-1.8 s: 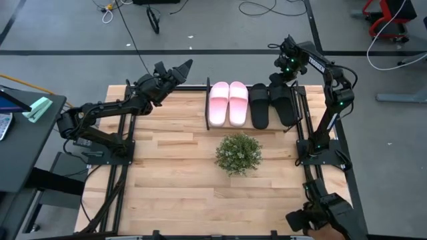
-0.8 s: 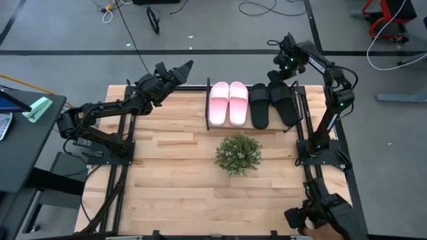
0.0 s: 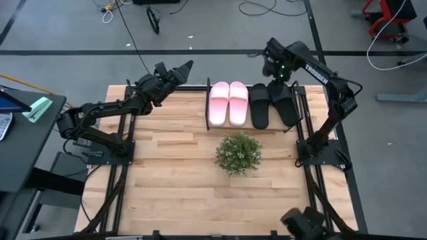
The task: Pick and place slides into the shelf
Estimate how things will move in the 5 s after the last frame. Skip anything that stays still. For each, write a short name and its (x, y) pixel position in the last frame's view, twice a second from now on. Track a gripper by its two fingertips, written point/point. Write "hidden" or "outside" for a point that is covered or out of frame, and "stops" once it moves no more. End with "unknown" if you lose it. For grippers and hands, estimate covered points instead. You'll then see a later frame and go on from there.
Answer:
black slide sandal: (284, 105) (284, 105) (284, 105) (284, 105) (283, 105) (281, 105) (279, 107) (278, 108) (278, 107) (279, 107) (273, 105)
robot's right gripper: (276, 88)/(279, 82) (281, 97)/(282, 86) (284, 100)/(282, 89) (283, 103)/(281, 92) (282, 99)/(282, 95) (280, 94)/(280, 94) (277, 99)/(277, 98) (274, 103)/(276, 97) (275, 101)/(276, 97) (274, 98)/(274, 98) (273, 95)/(273, 95)

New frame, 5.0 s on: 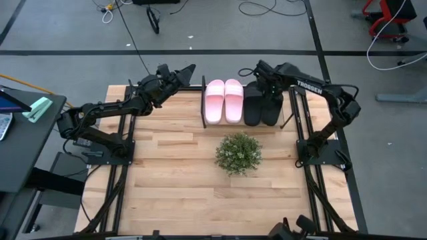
robot's left gripper: (194, 65)/(195, 65) (194, 65)/(195, 65) (194, 65)/(195, 65) (195, 67)/(197, 67) (200, 83)/(200, 83) (191, 104)/(191, 104) (189, 111)/(189, 111) (170, 109)/(170, 109) (156, 112)/(156, 112) (156, 116)/(156, 116) (161, 120)/(161, 120)
robot's right gripper: (273, 95)/(273, 95) (273, 96)/(274, 94) (272, 100)/(274, 95) (277, 104)/(278, 100) (276, 104)/(276, 104) (267, 104)/(267, 104) (263, 112)/(263, 112) (263, 116)/(263, 116) stops

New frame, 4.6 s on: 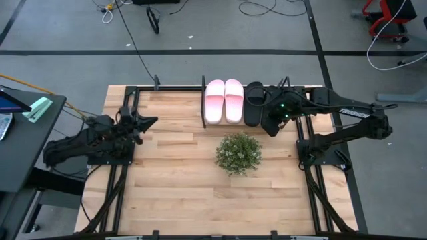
robot's left gripper: (157, 117)/(157, 117) (161, 120)/(161, 120) (159, 121)/(159, 121) (161, 129)/(161, 129) (166, 141)/(166, 141) stops
robot's right gripper: (264, 118)/(264, 118) (264, 118)/(264, 118) (264, 118)/(264, 118) (264, 120)/(264, 120) (264, 121)/(264, 121) (265, 120)/(265, 120) (270, 125)/(270, 125) (267, 138)/(267, 138) (263, 144)/(263, 144) (262, 145)/(262, 144) (267, 135)/(267, 135)

